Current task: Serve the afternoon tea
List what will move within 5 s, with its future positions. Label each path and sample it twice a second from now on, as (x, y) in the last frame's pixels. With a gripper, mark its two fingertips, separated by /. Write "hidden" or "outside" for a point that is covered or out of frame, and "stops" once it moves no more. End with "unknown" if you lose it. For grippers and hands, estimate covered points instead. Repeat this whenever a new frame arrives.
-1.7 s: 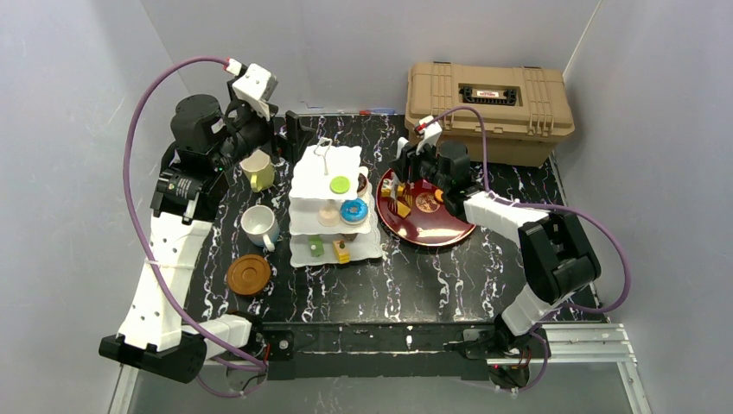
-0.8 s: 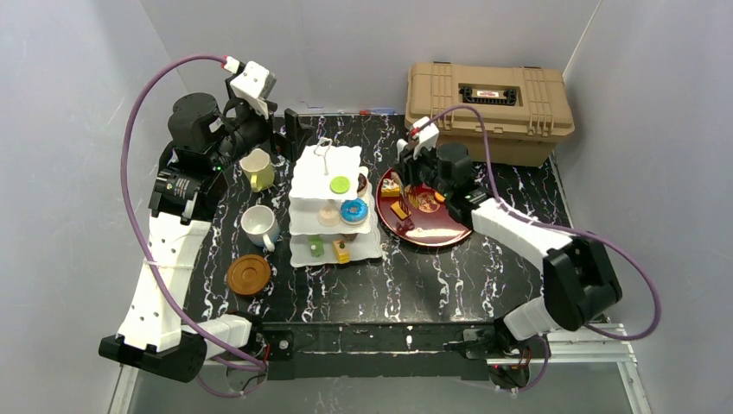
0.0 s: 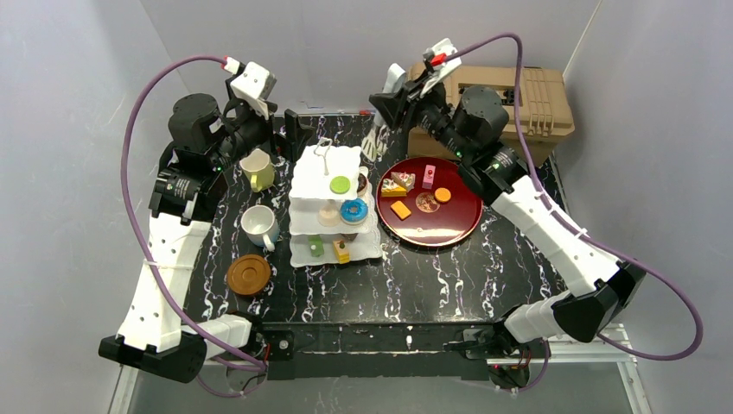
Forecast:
metal serving tongs: (384, 112) (395, 145) (404, 173) (404, 175) (401, 176) (400, 177) (400, 179) (402, 182) (406, 174) (410, 121) (391, 108)
orange rectangular biscuit: (400, 210) (400, 210) (400, 210) (400, 210) (401, 210) (402, 210) (402, 210) (404, 211) (408, 204) (402, 160) (381, 150)
robot's right gripper: (372, 95)/(383, 88) (384, 132)/(395, 127) (394, 165)/(404, 160) (393, 161)/(404, 157) (393, 161)/(405, 156) (390, 161)/(404, 156) (391, 163)/(403, 158) (395, 167)/(406, 163) (397, 163)/(408, 158) (401, 103)/(414, 97) (377, 91)/(389, 84)

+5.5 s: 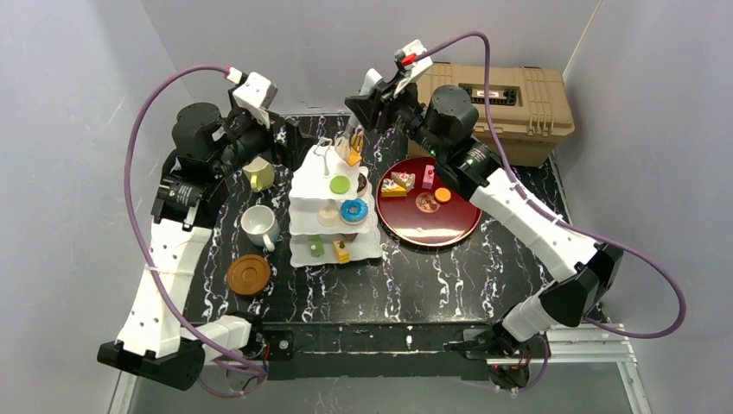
metal serving tongs: (360, 116) (356, 117) (358, 114) (375, 103) (411, 126) (423, 148) (424, 158) (425, 162) stops
orange rectangular biscuit: (354, 158) (349, 161) (345, 161) (345, 159) (342, 156) (338, 149) (327, 143) (323, 141) stops
white three-tier stand: (332, 206) (332, 206) (332, 206) (332, 206) (332, 205) (328, 199) (324, 195) stops
round green biscuit: (339, 184) (339, 184) (339, 184) (339, 184) (336, 181) (333, 173) (329, 167) stops
blue iced donut: (354, 210) (354, 210) (354, 210) (354, 210) (353, 209) (349, 202) (345, 194) (344, 188) stops
cream iced donut: (329, 214) (329, 214) (329, 214) (329, 214) (328, 212) (324, 207) (322, 203) stops
small yellow topped cake: (341, 250) (341, 250) (341, 250) (341, 250) (341, 250) (338, 243) (339, 236) stops
robot's left gripper: (280, 116)/(315, 137) (281, 118)/(316, 139) (281, 118)/(316, 139) (287, 125)/(320, 146) (315, 136)/(329, 146) (323, 137)/(324, 138) (316, 128)/(317, 129) (302, 131)/(305, 131) (301, 117)/(333, 143) (289, 113)/(289, 159) (306, 121)/(294, 156)
robot's right gripper: (346, 99)/(358, 91) (343, 100)/(356, 93) (342, 100)/(356, 91) (361, 84)/(374, 77) (404, 110)/(418, 105) (412, 132)/(426, 127) (412, 139)/(426, 134) (412, 145)/(426, 140) (413, 145)/(427, 141) stops

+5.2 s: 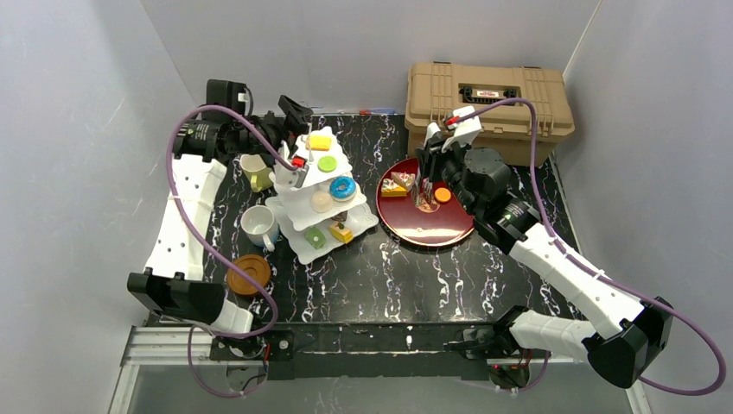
orange rectangular biscuit: (321, 143) (321, 143) (322, 145) (321, 144) (319, 143) (319, 143) (320, 143) (325, 145) (315, 132) (305, 122) (305, 128)
white three-tier stand: (322, 194) (322, 195) (322, 195) (322, 195) (322, 194) (322, 194) (322, 194) (322, 195) (314, 184) (308, 175) (310, 180)
round green biscuit: (328, 164) (328, 164) (328, 166) (328, 166) (325, 164) (326, 164) (328, 164) (325, 167) (318, 153) (313, 141) (316, 145)
blue iced donut: (342, 188) (343, 188) (343, 189) (343, 189) (342, 188) (342, 188) (342, 188) (342, 188) (335, 172) (328, 159) (331, 165)
cream iced donut: (322, 200) (322, 201) (322, 202) (322, 201) (321, 200) (321, 200) (321, 200) (321, 201) (316, 187) stops
green roll cake: (314, 237) (314, 237) (314, 237) (314, 237) (314, 237) (314, 237) (314, 237) (314, 237) (314, 224) stops
small yellow topped cake: (340, 232) (340, 232) (340, 232) (340, 232) (340, 232) (340, 232) (340, 232) (340, 232) (338, 213) (336, 199) (336, 206)
robot's left gripper: (311, 113)/(299, 146) (316, 114)/(309, 132) (312, 122)/(310, 129) (317, 121)/(317, 122) (309, 100)/(309, 102) (279, 107)/(282, 136) (290, 139)/(306, 162) (308, 126)/(314, 130) (306, 115)/(307, 116) (294, 106)/(296, 107) (296, 115)/(298, 115)

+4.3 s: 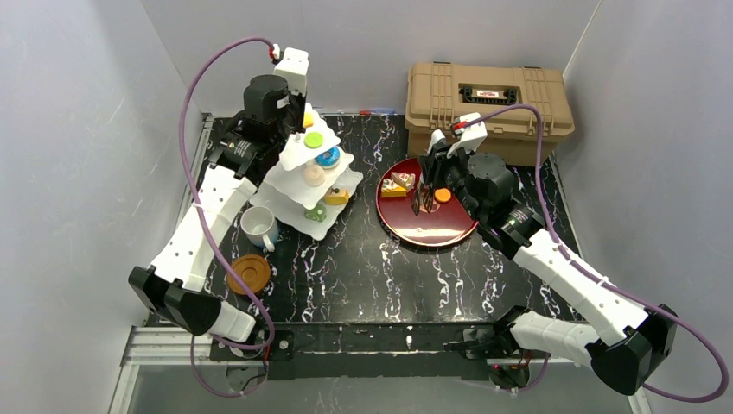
metal serving tongs: (431, 173) (431, 174) (432, 176) (432, 176) (432, 177) (434, 177) (434, 178) (432, 179) (426, 177) (426, 179) (412, 194)
blue iced donut: (328, 157) (330, 163) (332, 169) stops
small yellow topped cake: (336, 197) (336, 203) (337, 210) stops
robot's left gripper: (293, 104)/(295, 105) (295, 111)/(296, 111) (297, 115)/(303, 114) (278, 106)/(319, 116) (253, 82)/(275, 121) (282, 114)/(281, 151) (304, 105)/(299, 132) (296, 102)/(290, 130) (275, 96)/(281, 136) (265, 97)/(287, 130) (258, 86)/(286, 117)
robot's right gripper: (420, 155)/(433, 152) (420, 157)/(433, 154) (420, 159)/(433, 156) (420, 159)/(433, 156) (422, 159)/(435, 156) (423, 159)/(436, 156) (424, 161)/(437, 158) (423, 162)/(436, 159) (413, 161)/(425, 158) (420, 164)/(433, 162) (398, 170)/(409, 164)

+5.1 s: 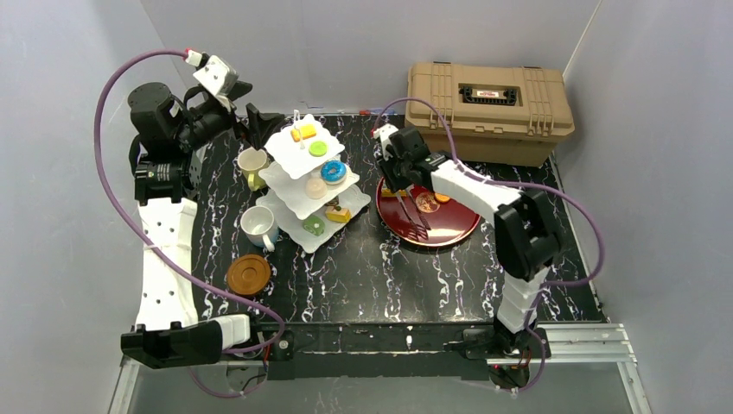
metal serving tongs: (404, 200) (406, 209) (401, 211) (393, 212) (393, 212) (393, 212) (393, 212) (393, 212) (397, 209) stops
white three-tier stand: (313, 184) (313, 184) (313, 184) (313, 184) (313, 184) (313, 184) (313, 184) (313, 182) (317, 175) (326, 176) (327, 185)
round green biscuit: (317, 148) (317, 148) (317, 148) (317, 148) (317, 148) hidden hidden hidden hidden (333, 130) (328, 138)
blue iced donut: (333, 172) (333, 172) (333, 172) (333, 172) (333, 172) (333, 172) hidden (333, 170) (337, 154) (346, 156) (342, 165)
cream iced donut: (316, 188) (316, 188) (316, 188) (316, 188) (316, 188) (316, 188) (316, 188) (317, 184) (328, 173) (339, 175) (340, 181)
green roll cake: (313, 225) (313, 225) (313, 225) (313, 225) (313, 225) (313, 225) (313, 225) (315, 224) (337, 211) (345, 214) (350, 220)
small yellow topped cake: (337, 213) (337, 213) (337, 213) (337, 213) (337, 213) (337, 213) (337, 213) (339, 212) (352, 194) (360, 198) (362, 202)
robot's left gripper: (253, 86)/(284, 113) (250, 87)/(282, 111) (247, 84)/(280, 107) (245, 81)/(279, 104) (243, 79)/(277, 101) (220, 77)/(259, 89) (209, 75)/(249, 84) stops
robot's right gripper: (388, 185)/(397, 179) (385, 193)/(396, 186) (381, 194)/(391, 185) (379, 196)/(393, 183) (371, 142)/(394, 127) (283, 134)/(315, 115) (278, 127)/(297, 116) (295, 114)/(298, 112) (298, 113)/(299, 113) (320, 108)/(320, 108) (314, 117)/(315, 117)

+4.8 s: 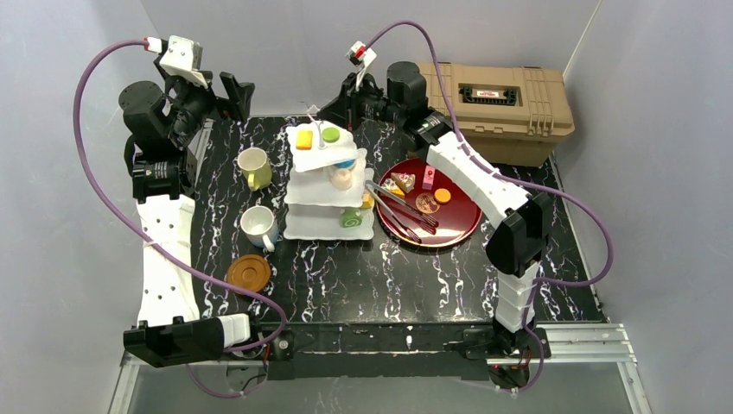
metal serving tongs: (400, 208) (400, 208) (400, 208) (400, 208) (400, 208) (400, 208) (400, 208) (401, 207) (409, 172) (432, 138) (441, 127)
orange rectangular biscuit: (304, 140) (298, 153) (298, 154) (298, 154) (298, 154) (298, 154) (298, 154) (298, 154) hidden hidden hidden
robot's left gripper: (212, 73)/(252, 82) (217, 73)/(256, 84) (224, 74)/(262, 88) (230, 79)/(266, 94) (234, 87)/(271, 106) (240, 94)/(275, 114) (254, 102)/(283, 125) (261, 106)/(286, 133) (319, 138)/(332, 171) (372, 160)/(384, 196) (404, 142)/(420, 178)
robot's right gripper: (317, 113)/(317, 113) (312, 127)/(312, 126) (320, 128)/(337, 106) (392, 141)/(416, 130) (389, 207)/(404, 200) (380, 213)/(393, 206) (384, 209)/(389, 206) (384, 204)/(384, 204) (393, 155)/(393, 155) (424, 132)/(424, 132) (434, 118)/(434, 118)

